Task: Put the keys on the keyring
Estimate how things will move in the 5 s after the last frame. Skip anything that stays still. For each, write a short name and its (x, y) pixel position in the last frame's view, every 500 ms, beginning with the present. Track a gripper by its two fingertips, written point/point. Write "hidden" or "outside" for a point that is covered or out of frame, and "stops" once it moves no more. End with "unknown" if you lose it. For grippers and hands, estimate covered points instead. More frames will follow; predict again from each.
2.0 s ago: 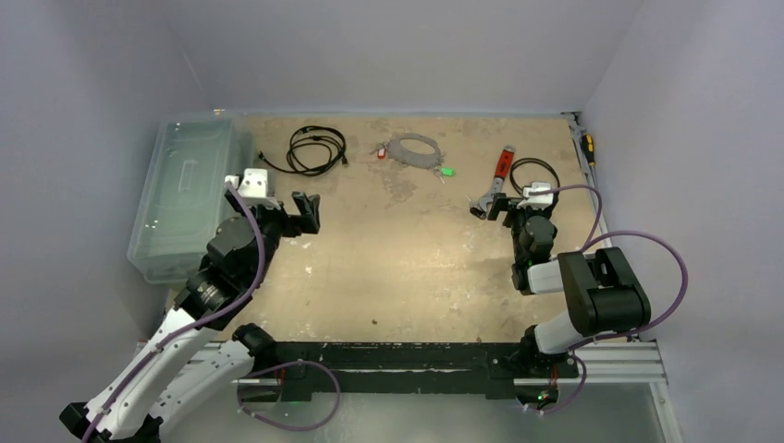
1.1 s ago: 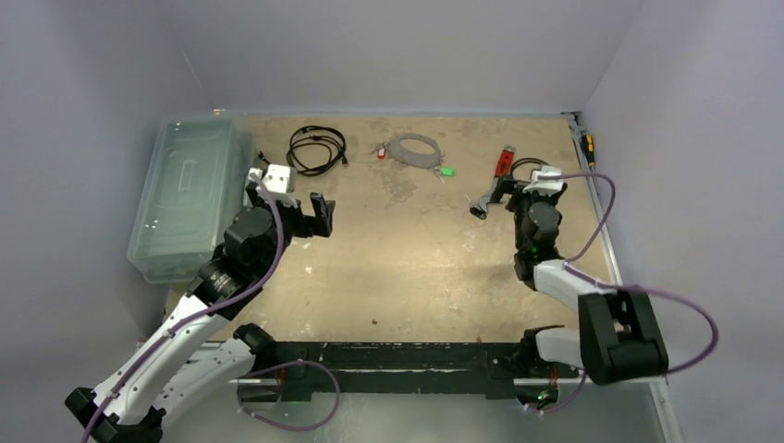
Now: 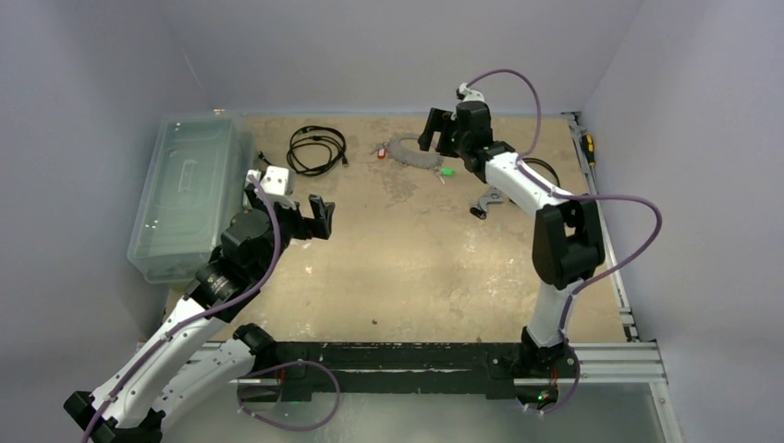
robot's left gripper: (290, 195)/(331, 203) (286, 194)/(328, 201) (286, 194)/(328, 201) (253, 194)/(286, 184) (238, 200)/(258, 180) (236, 200)/(254, 181) (239, 200)/(258, 180) (244, 198)/(264, 180) (248, 199)/(270, 182) stops
robot's right gripper: (421, 140)/(450, 144) (407, 145)/(430, 145) (416, 157)/(429, 157) (417, 164)/(429, 163) (421, 163)/(434, 161) (426, 167)/(437, 166) (426, 167)/(436, 166) (424, 166)/(439, 164) (421, 151)/(435, 149) (414, 162)/(426, 159) (416, 163)/(430, 160)

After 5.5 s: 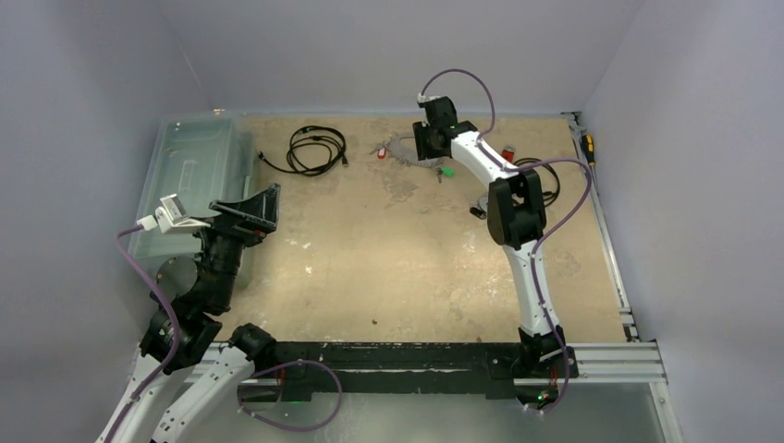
robot's right gripper: (422, 156)/(434, 153) (429, 158)/(439, 156) (426, 160)/(436, 158) (426, 163)/(435, 161) (431, 164)/(436, 163) (429, 167)/(437, 166) (429, 168)/(443, 169) (428, 167)/(442, 174) (422, 163)/(433, 171) (429, 169)/(441, 177) (434, 166)/(442, 170)

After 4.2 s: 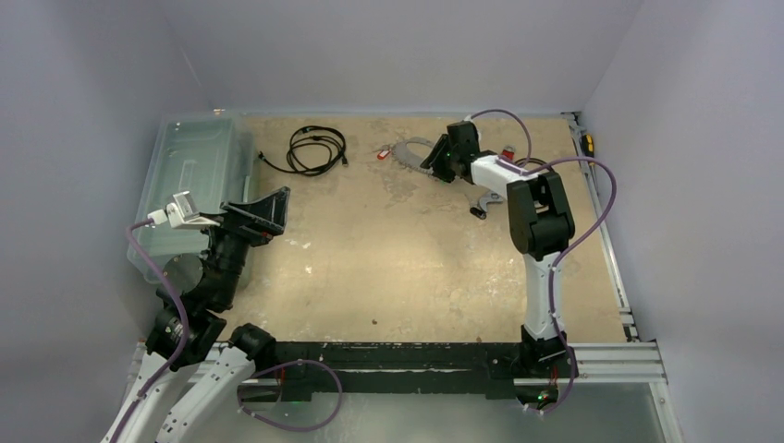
large flat metal keyring: (419, 155) (420, 157) (420, 158) (420, 158) (420, 158) (420, 158) (420, 159) (420, 159) (420, 161) (420, 165) (421, 179)
key with red tag: (382, 153) (382, 153) (382, 153) (382, 153) (382, 153) (382, 153) (382, 153) (382, 153) (383, 154) (385, 157) (399, 185)
robot's left gripper: (262, 196)/(286, 187) (262, 196)/(287, 188) (262, 196)/(287, 188) (264, 196)/(289, 187) (265, 195)/(290, 187) (266, 194)/(291, 186) (267, 193)/(292, 186) (267, 193)/(292, 186) (269, 193)/(298, 187) (280, 193)/(317, 191) (275, 191)/(314, 192)
robot's right gripper: (423, 166)/(434, 173) (431, 161)/(443, 168) (435, 172)/(443, 175) (439, 172)/(444, 174) (436, 172)/(445, 174) (436, 173)/(444, 175) (437, 175)/(439, 176) (435, 177)/(438, 177) (437, 179)/(437, 179) (436, 169)/(436, 169) (438, 163)/(438, 163)

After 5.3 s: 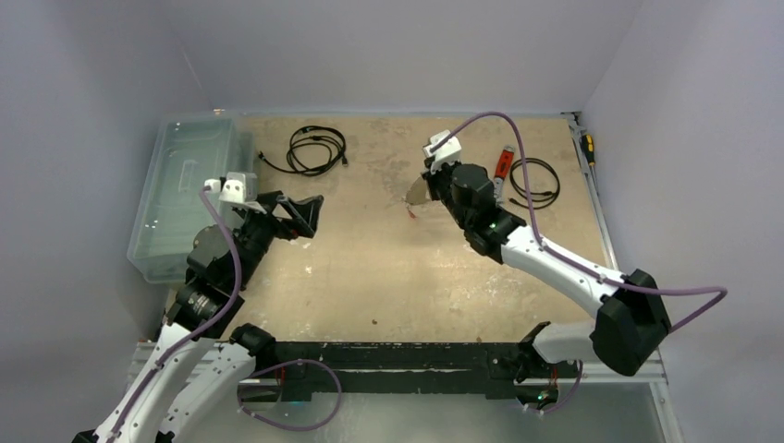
large flat metal keyring: (423, 190) (425, 222) (414, 235) (403, 248) (393, 260) (384, 272) (376, 283) (376, 283) (379, 273) (372, 281) (366, 277)
key with red tag: (412, 214) (420, 276) (409, 280) (397, 284) (389, 299) (381, 318) (375, 333) (377, 335) (392, 310) (382, 321) (354, 329)
robot's left gripper: (282, 190)/(321, 196) (279, 190)/(317, 190) (317, 194)/(346, 216) (352, 216)/(359, 245) (365, 241)/(364, 266) (372, 251)/(372, 264) (373, 250)/(373, 264) (364, 247)/(366, 265) (369, 246)/(370, 262) (370, 248)/(371, 261) (370, 256)/(370, 257)
robot's right gripper: (429, 164)/(429, 164) (427, 185)/(427, 185) (410, 222)/(410, 222) (411, 236)/(411, 236) (403, 249)/(403, 249) (386, 263)/(386, 263) (380, 259)/(380, 259) (381, 256)/(381, 256) (378, 255)/(378, 255) (373, 255)/(373, 255) (370, 253)/(370, 253)

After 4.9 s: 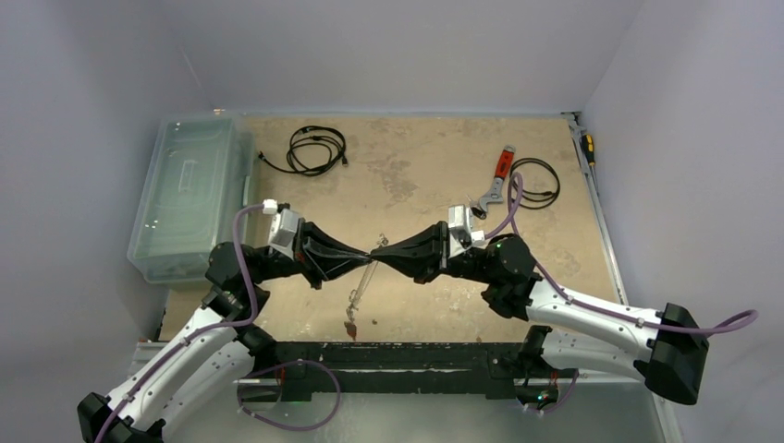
key with red tag: (350, 329) (375, 322) (380, 311) (373, 329) (369, 331) (372, 330) (376, 330) (381, 332) (380, 318) (381, 317) (363, 332)
key with green tag: hidden (382, 247) (374, 247) (371, 254) (370, 255) (370, 254) (372, 256) (375, 259) (379, 252) (374, 251) (364, 255)
robot's left gripper: (371, 255)/(371, 257) (368, 253)/(368, 254) (371, 258)/(371, 259) (369, 262)/(369, 264) (370, 262)/(370, 264) (371, 262)/(371, 264) (371, 263)/(371, 264) (370, 253)/(371, 276) (359, 251)/(361, 278) (359, 260)/(360, 275) (361, 261)/(361, 271)
robot's right gripper: (371, 253)/(371, 253) (383, 255)/(389, 231) (381, 256)/(385, 232) (378, 270)/(378, 254) (375, 271)/(375, 258) (373, 272)/(372, 263) (370, 268)/(370, 266) (370, 269)/(370, 269) (376, 264)/(376, 264) (372, 264)/(372, 264) (363, 268)/(363, 268)

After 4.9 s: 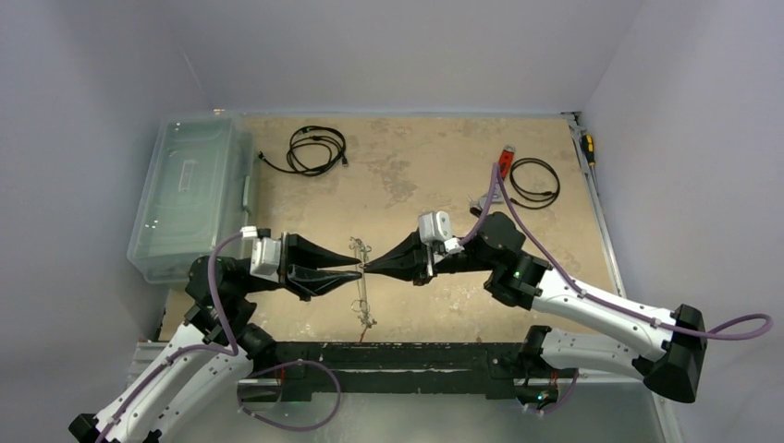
key with red tag: (364, 333) (359, 329) (355, 329) (370, 322) (386, 317) (385, 319) (376, 326) (360, 329) (368, 328) stops

